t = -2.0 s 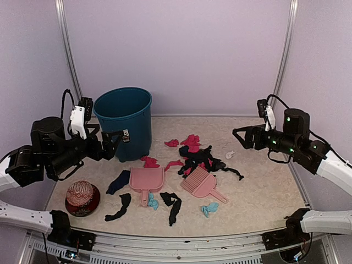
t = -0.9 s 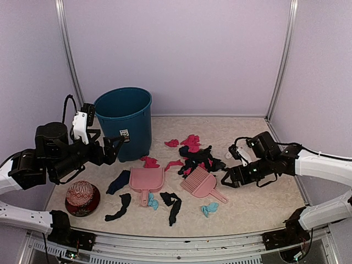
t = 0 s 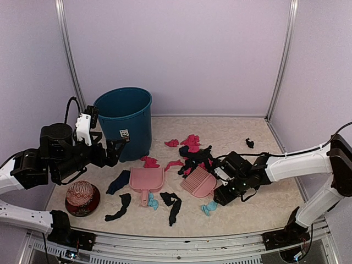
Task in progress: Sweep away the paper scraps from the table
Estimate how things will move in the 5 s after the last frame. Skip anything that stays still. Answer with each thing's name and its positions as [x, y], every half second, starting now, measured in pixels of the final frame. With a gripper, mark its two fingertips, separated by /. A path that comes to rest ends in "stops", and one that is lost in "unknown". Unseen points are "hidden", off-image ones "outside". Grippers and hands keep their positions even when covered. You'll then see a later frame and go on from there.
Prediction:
pink hand brush: [202, 184] [202, 184] [201, 183] [200, 176] [196, 167] [188, 166] [177, 174] [171, 179] [169, 179] [168, 179] [167, 177]
robot's left gripper: [103, 135]/[125, 141] [103, 135]/[125, 141] [102, 135]/[125, 142] [101, 136]/[125, 142] [101, 135]/[124, 141] [119, 146]/[138, 151] [148, 165]/[165, 169] [158, 175]/[171, 178] [161, 179]/[168, 180] [165, 182]/[165, 182] [163, 180]/[163, 180]
robot's right gripper: [214, 200]/[225, 193] [211, 196]/[220, 190] [213, 197]/[215, 195] [212, 196]/[215, 194] [210, 181]/[213, 178] [204, 180]/[205, 176] [195, 184]/[196, 179] [190, 187]/[190, 182] [189, 187]/[189, 182] [188, 186]/[188, 182] [188, 189]/[192, 168]

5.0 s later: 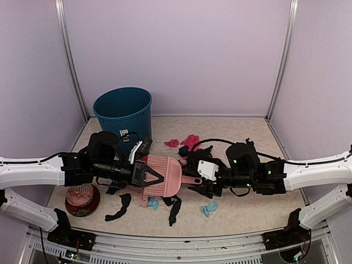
pink hand brush: [167, 177] [156, 169] [155, 163] [157, 161] [157, 161] [156, 160] [180, 137] [200, 140] [203, 147] [203, 150] [203, 151]
robot's left gripper: [162, 179]/[162, 179] [150, 172]/[150, 172] [150, 166]/[150, 166] [152, 165]/[152, 165] [152, 165]/[152, 165] [152, 163]/[152, 165] [139, 166]/[151, 168] [134, 188]/[154, 188] [135, 195]/[155, 195] [136, 197]/[155, 198] [137, 197]/[154, 198]
robot's right gripper: [189, 187]/[193, 167] [198, 164]/[206, 151] [191, 163]/[189, 158] [186, 160]/[183, 157] [185, 158]/[184, 157] [184, 157]/[184, 157] [204, 138]/[205, 137] [219, 141]/[220, 140] [220, 147]/[221, 147] [220, 149]/[220, 149] [220, 151]/[220, 151]

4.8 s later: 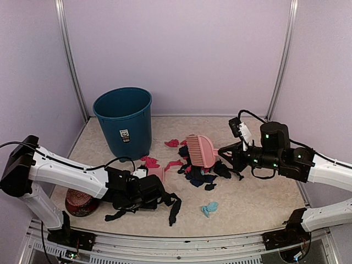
pink hand brush: [203, 151] [203, 152] [203, 152] [203, 152] [203, 153] [203, 153] [201, 153] [186, 162] [151, 173] [122, 187] [122, 193]
pink dustpan: [146, 183] [146, 183] [148, 181] [146, 181] [146, 181] [146, 177] [144, 167] [138, 150] [131, 134] [128, 129] [127, 130]
robot's left gripper: [137, 197]/[155, 198] [140, 197]/[151, 199] [141, 198]/[147, 199] [136, 197]/[148, 198] [134, 197]/[143, 198] [138, 196]/[144, 196] [137, 186]/[143, 186] [126, 174]/[131, 175] [117, 160]/[122, 161] [112, 154]/[116, 156] [109, 156]/[114, 158]
robot's right gripper: [220, 151]/[220, 151] [220, 152]/[220, 152] [220, 152]/[220, 152] [220, 152]/[220, 152] [219, 153]/[219, 153] [219, 153]/[219, 153] [220, 151]/[220, 151] [209, 157]/[209, 157] [166, 170]/[167, 170] [130, 182]/[130, 182] [134, 188]/[134, 188]

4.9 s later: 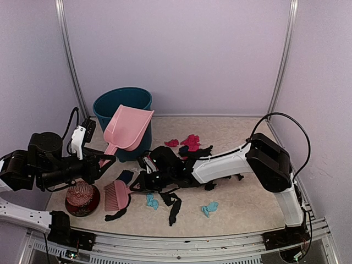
pink hand brush: [119, 195] [149, 179] [182, 159] [177, 147] [171, 142] [169, 146] [192, 140] [176, 155] [169, 189] [196, 172] [211, 154]
pink dustpan: [127, 130] [128, 130] [133, 129] [134, 129] [134, 129] [134, 129] [133, 128] [133, 128] [133, 129] [136, 131] [140, 136]
black folded strip scrap: [172, 206] [172, 206] [172, 206] [172, 206] [172, 206] [172, 206] [172, 206] [172, 206] [172, 206] [191, 190] [201, 180]
black curved strip scrap: [120, 208] [146, 193] [177, 174] [180, 175] [181, 175] [181, 175] [181, 175] [181, 175] [181, 175] hidden [207, 171]
navy scrap: [122, 180] [144, 163] [175, 148] [179, 148] [181, 148] [182, 147] [189, 144] stops
pink crumpled scrap: hidden [154, 159] [160, 148] [160, 148] [160, 148] hidden [182, 148] hidden [180, 147] stops
large pink scrap: [191, 142] [191, 142] [191, 142] hidden hidden hidden [201, 139] stops
black crumpled scrap: [198, 158] [201, 158] [203, 158] [204, 158] [205, 158] [205, 158] [206, 158] [206, 158] hidden [222, 155] [222, 155]
black scrap with tail: [225, 170] [225, 170] [225, 170] [225, 170] [225, 170] [225, 170] [225, 170] [225, 170] [225, 170] [232, 167] [237, 165]
robot's left gripper: [110, 156]/[114, 159] [111, 156]/[115, 158] [116, 155]/[120, 157] [117, 152]/[121, 154] [118, 153]/[122, 155] [118, 153]/[122, 155] [117, 152]/[121, 154] [117, 152]/[121, 154] [117, 153]/[120, 155] [119, 155]/[123, 157] [122, 158]/[126, 160]
robot's right gripper: [133, 188]/[133, 188] [164, 173]/[165, 173] [202, 156]/[203, 156] [204, 138]/[205, 138] [179, 139]/[179, 140] [179, 147]/[180, 147] [204, 140]/[204, 141] [182, 157]/[182, 157] [172, 192]/[172, 192] [208, 161]/[208, 161] [223, 143]/[223, 142]

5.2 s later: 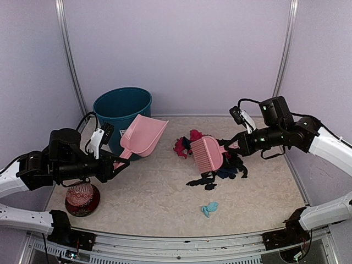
pink hand brush: [210, 153] [222, 194] [219, 184] [218, 153] [221, 138] [222, 143] [222, 144] [222, 148] [222, 150] [221, 150] [223, 144]
pink dustpan: [142, 137] [154, 151] [164, 173] [165, 187] [171, 192] [175, 190] [174, 191] [174, 191] [174, 191] [174, 190] [174, 187]
light blue crumpled scrap: [210, 208] [208, 206] [202, 191] [201, 174] stops
black folded strip scrap: [201, 180] [201, 180] [201, 179] [198, 171] stops
robot's left gripper: [124, 160]/[128, 162] [134, 172]/[138, 175] [143, 194]/[148, 197] [145, 204]/[149, 207] [154, 206]/[158, 209] [155, 201]/[165, 208] [145, 199]/[164, 210] [150, 199]/[167, 208] [156, 201]/[167, 207] [159, 202]/[164, 205] [158, 199]/[162, 201]
robot's right gripper: [226, 147]/[226, 147] [238, 189]/[239, 189] [231, 177]/[232, 177] [230, 149]/[230, 149] [235, 136]/[236, 136] [235, 141]/[236, 141] [235, 144]/[236, 144] [235, 146]/[236, 146] [235, 148]/[235, 148] [234, 149]/[235, 149] [236, 141]/[236, 141]

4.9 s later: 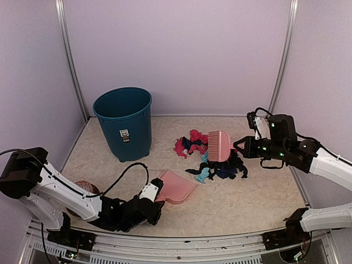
pink hand brush: [221, 146] [236, 127] hidden hidden [234, 141] [216, 156] [208, 166] [216, 163] [224, 157] [229, 153] [231, 151]
pink dustpan: [174, 188] [177, 186] [184, 192] [182, 195] [184, 190] [188, 187] [189, 187] [188, 187] [187, 182] [187, 171] [184, 163]
light blue twisted scrap: [206, 156] [206, 156] [206, 156] [206, 156] [202, 157] [195, 160] hidden [167, 173] [167, 172] hidden [172, 175]
light blue crumpled scrap: [202, 175] [202, 175] [202, 175] [202, 175] [202, 175] [196, 180] [186, 188] [182, 189] [182, 183] [182, 172] [179, 162]
black folded strip scrap: [198, 171] [198, 171] [198, 171] [198, 171] [197, 171] [192, 174] [184, 180] [180, 180] [178, 175] [175, 164] [171, 155]
black curved strip scrap: [209, 167] [209, 167] [209, 167] [209, 167] [207, 167] [200, 170] [190, 178] [187, 179] [186, 174] [186, 163] [181, 153]
navy scrap: [190, 144] [190, 144] [190, 144] [190, 144] [189, 143] [186, 144] [180, 148] [180, 149] [180, 149] [178, 146] [172, 138]
pink crumpled scrap: [180, 147] [180, 147] [180, 147] [180, 147] [180, 147] [177, 149] [172, 153] [172, 152] [171, 152] [171, 151] hidden
large pink scrap: [201, 137] [201, 137] [201, 137] [201, 137] [200, 137] [196, 136] stops
black crumpled scrap: [222, 155] [222, 155] [222, 155] [222, 155] [218, 155] [204, 162] [193, 172] [192, 172] [193, 168] [194, 160] [192, 150]
black scrap with tail: [238, 165] [238, 165] [238, 165] [238, 165] [237, 167] [233, 170] [228, 172] stops
robot's left gripper: [158, 200]/[163, 203] [158, 197]/[163, 200] [169, 199]/[174, 203] [165, 202]/[169, 206] [168, 194]/[173, 198] [172, 191]/[176, 195] [173, 194]/[177, 197] [170, 197]/[174, 200] [169, 190]/[174, 193] [167, 178]/[173, 182] [162, 167]/[168, 171]
robot's right gripper: [235, 144]/[236, 144] [244, 120]/[245, 120] [243, 127]/[244, 126] [253, 130]/[254, 130] [240, 139]/[240, 138] [216, 153]/[217, 153] [207, 168]/[207, 168] [220, 165]/[221, 164] [234, 157]/[234, 156] [237, 156]/[238, 155] [239, 153]/[239, 153]

